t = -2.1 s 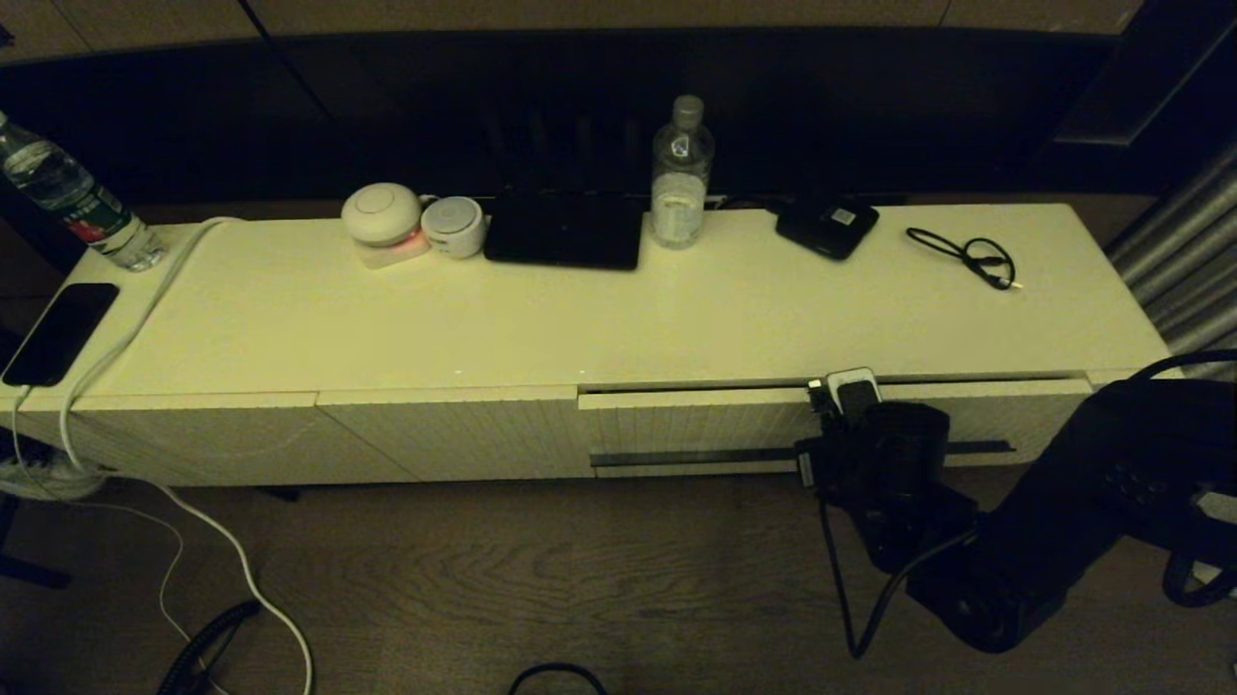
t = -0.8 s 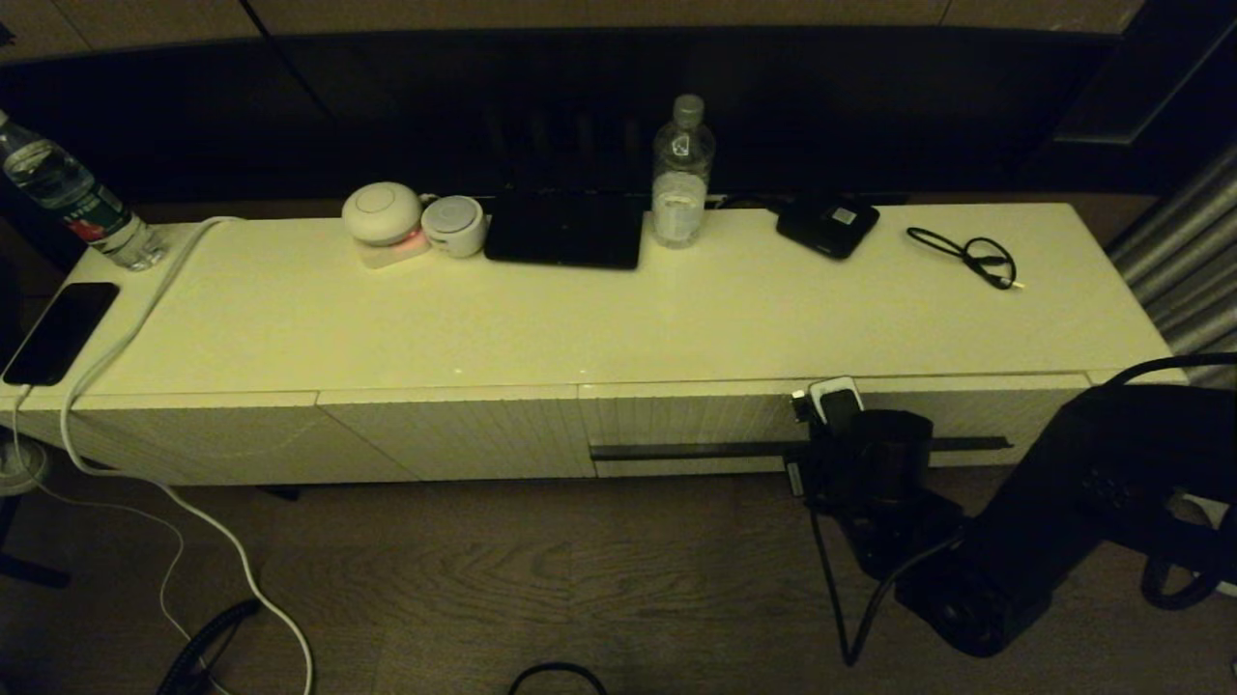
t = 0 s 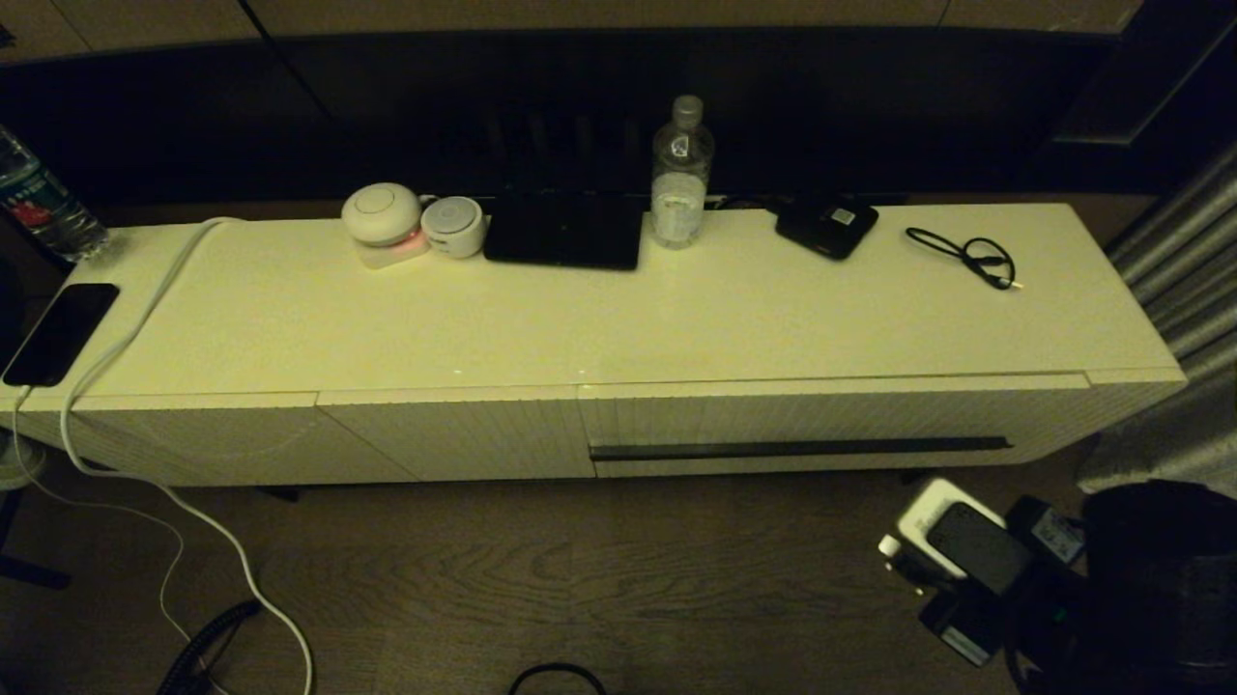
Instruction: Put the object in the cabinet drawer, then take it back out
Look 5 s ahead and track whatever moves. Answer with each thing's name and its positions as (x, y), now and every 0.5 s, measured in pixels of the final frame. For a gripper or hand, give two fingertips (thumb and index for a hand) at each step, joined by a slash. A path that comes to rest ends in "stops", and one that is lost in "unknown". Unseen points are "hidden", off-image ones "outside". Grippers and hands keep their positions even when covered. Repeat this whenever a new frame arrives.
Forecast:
robot's right gripper: (910, 522)/(912, 520) (1071, 614)/(1071, 611) (1050, 667)/(1050, 663) (956, 610)/(956, 607) (895, 610)/(895, 544) (875, 622)/(868, 534) (856, 594)/(849, 504) (852, 564)/(849, 479) (844, 550)/(843, 469) (838, 531)/(840, 453) (835, 525)/(838, 449)

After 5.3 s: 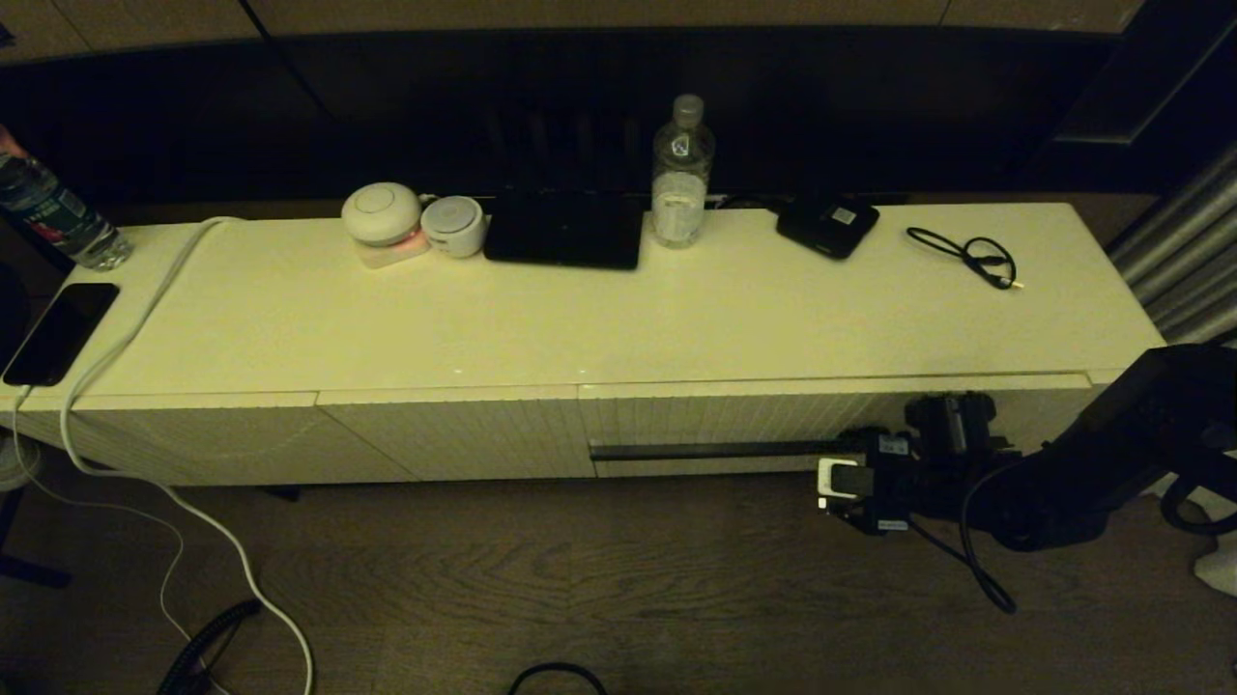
white cabinet drawer: (827, 413) (827, 413) (827, 413) (827, 413) (829, 423) (833, 438) stops
black folded umbrella: hidden hidden hidden hidden (903, 363) (910, 390) stops
robot's right gripper: (835, 513)/(839, 438) (833, 509)/(838, 436) (834, 516)/(838, 443) (835, 528)/(838, 455) (847, 562)/(847, 483) (864, 610)/(860, 523) (882, 647)/(874, 551) (917, 659)/(912, 552) (969, 622)/(977, 548) (1009, 532)/(1009, 529) (967, 464)/(967, 461)

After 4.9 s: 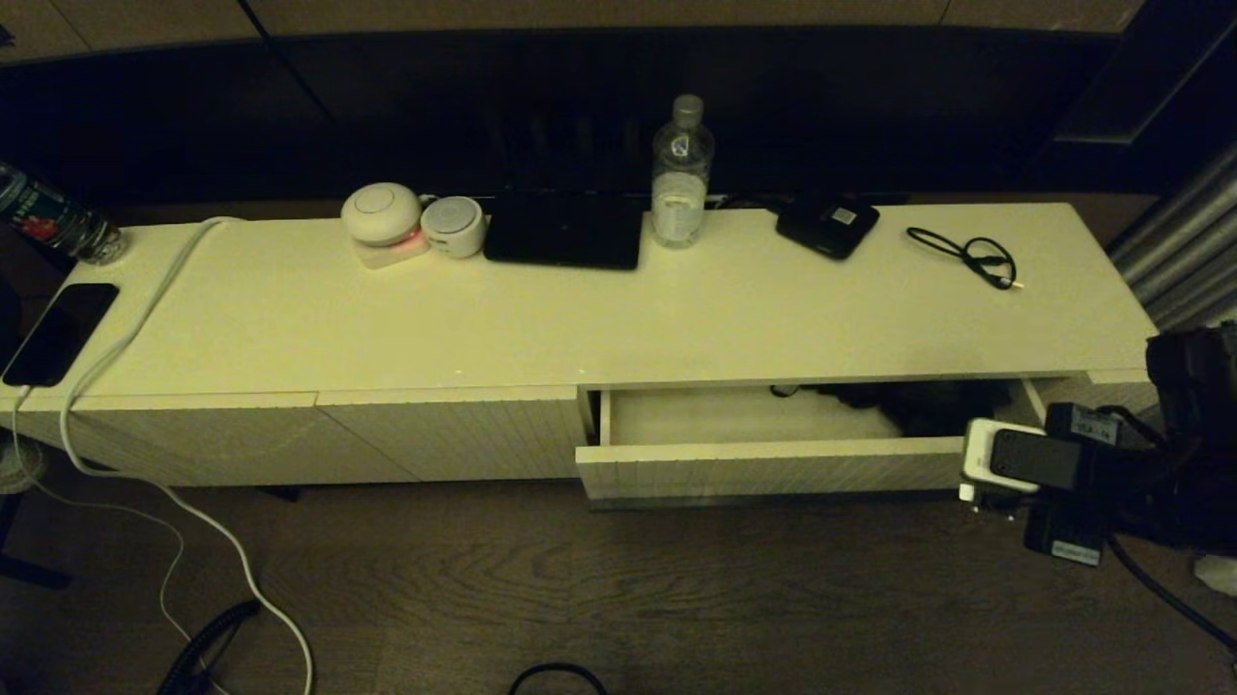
white cabinet drawer: (833, 438) (833, 438) (833, 438) (833, 438) (834, 441) (835, 446) (837, 452) (841, 461) (844, 474) (847, 488) (847, 488)
black folded umbrella: (910, 390) (910, 390) (910, 390) (910, 390) (911, 393) (914, 400) (916, 407) (922, 422) (927, 441) (933, 460) (932, 463)
robot's right gripper: (975, 474)/(975, 472) (929, 430)/(930, 428) (920, 424)/(921, 422) (913, 422)/(914, 420) (907, 420)/(908, 418) (908, 431)/(909, 429) (917, 456)/(918, 454) (935, 497)/(936, 495) (954, 543)/(954, 541) (964, 582)/(964, 580) (966, 531)/(966, 529)

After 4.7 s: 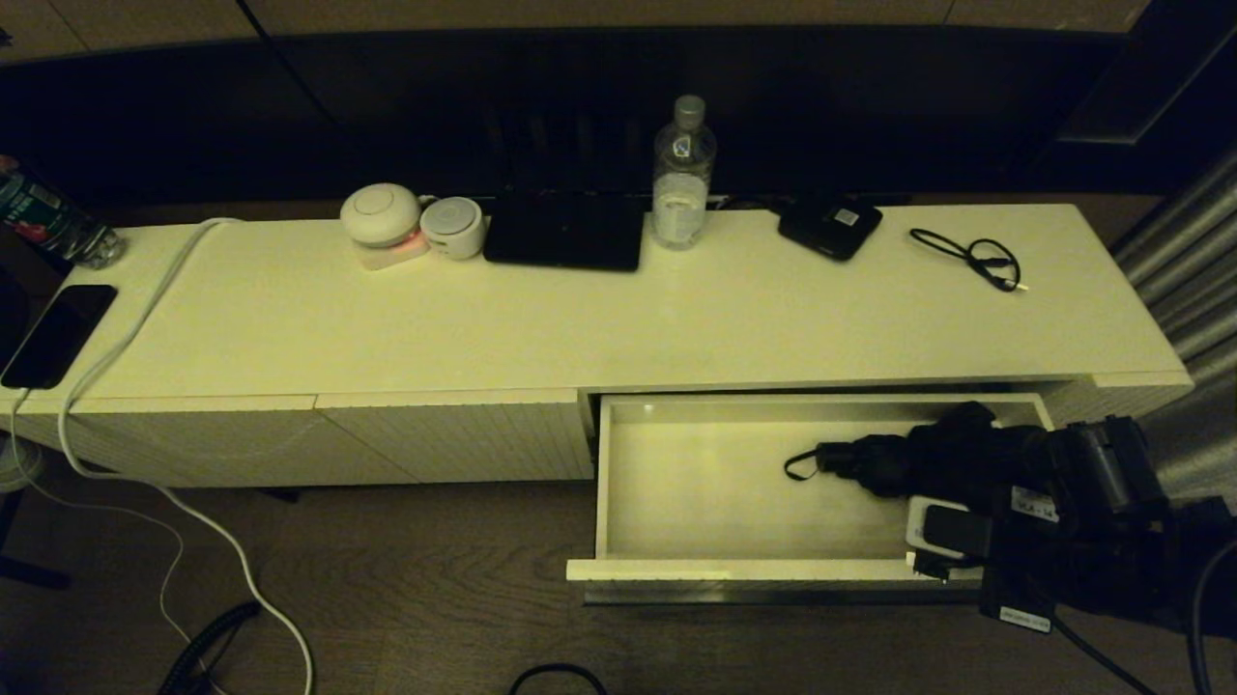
water bottle with green label: (39, 212) (39, 212) (40, 212) (43, 212) (45, 209) (48, 206) (54, 205) stops
human hand: (15, 168)/(0, 158) (17, 167)/(0, 157) (22, 166)/(2, 156) (29, 167)/(5, 156) (36, 167)/(6, 154) (42, 164)/(8, 147) (48, 164)/(10, 137) (55, 164)/(12, 128) (50, 159)/(11, 126) (34, 149)/(8, 131) (28, 145)/(6, 134)
robot's right gripper: (965, 578)/(965, 576) (981, 509)/(982, 507) (987, 498)/(980, 451) (1036, 536)/(1015, 454) (1023, 541)/(1001, 451) (1017, 533)/(997, 442) (1003, 533)/(985, 443) (990, 531)/(974, 445) (982, 521)/(970, 439) (981, 525)/(970, 444) (976, 505)/(972, 467)

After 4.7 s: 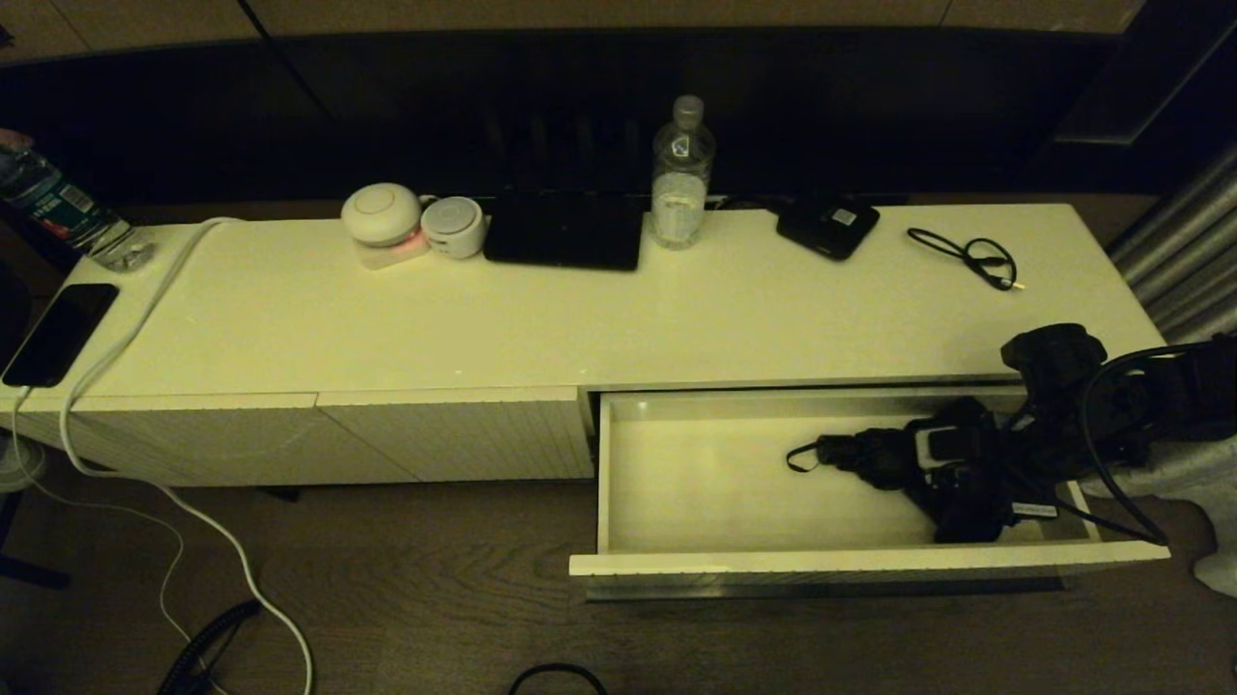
black folded umbrella: (934, 465) (932, 474) (936, 481) (951, 476) (974, 459) (958, 430) (914, 363) (849, 317) (798, 297) (789, 290) (780, 283)
robot's right gripper: (979, 517)/(971, 455) (974, 490)/(974, 488) (981, 497)/(980, 494) (998, 469)/(998, 466) (1015, 447)/(1015, 444) (999, 418)/(1000, 415) (944, 345)/(946, 342) (869, 303)/(872, 301) (817, 285)/(820, 284) (799, 282)/(802, 282) (801, 262)/(803, 261)

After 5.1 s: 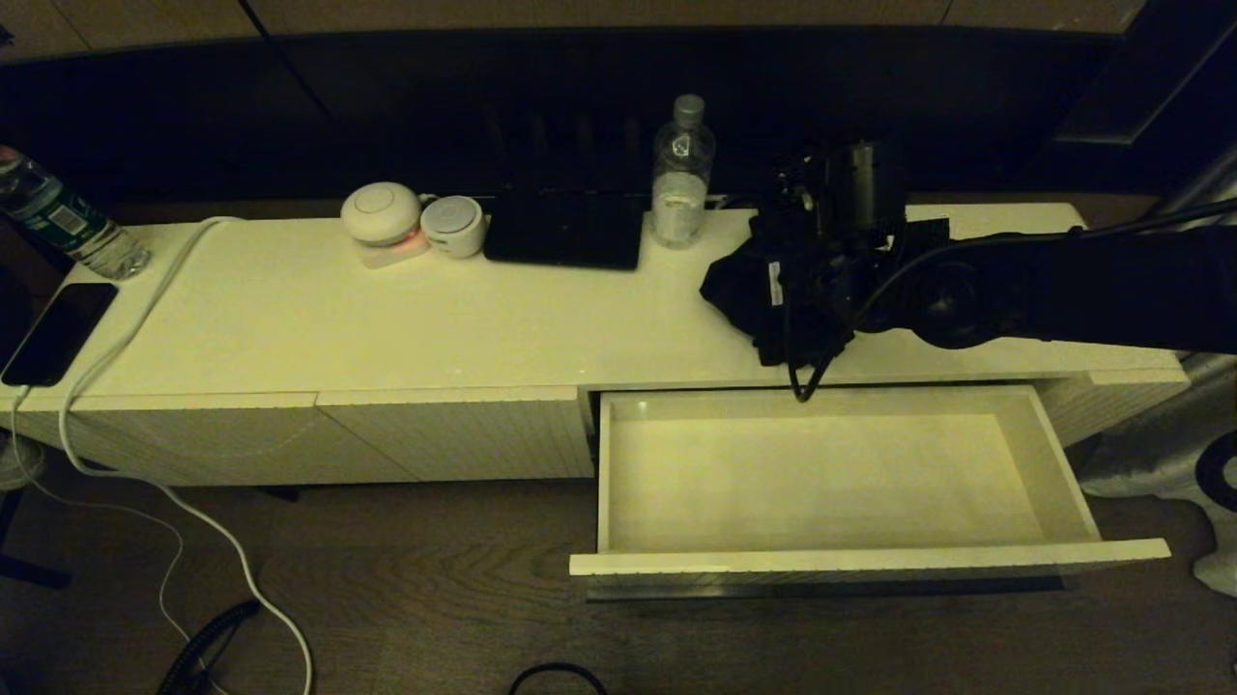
white cabinet drawer: (847, 488) (847, 488) (847, 488) (847, 488) (847, 488) (847, 488) (846, 482) (842, 464) (836, 448) (831, 431) (829, 423)
human hand: (13, 156)/(0, 145) (21, 156)/(0, 132) (21, 159)/(0, 139) (20, 159)/(0, 140) (22, 156)/(0, 130) (21, 155)/(0, 127) (13, 157)/(0, 146) (20, 154)/(2, 137) (29, 154)/(9, 120) (28, 156)/(7, 131) (25, 158)/(0, 145)
robot's right gripper: (801, 264)/(803, 264) (765, 281)/(817, 274) (744, 296)/(825, 275) (812, 386)/(899, 337) (897, 457)/(923, 420) (907, 560)/(908, 558) (878, 568)/(879, 566) (866, 534)/(867, 533) (855, 496)/(856, 494) (843, 453)/(845, 452) (832, 429)/(834, 428)

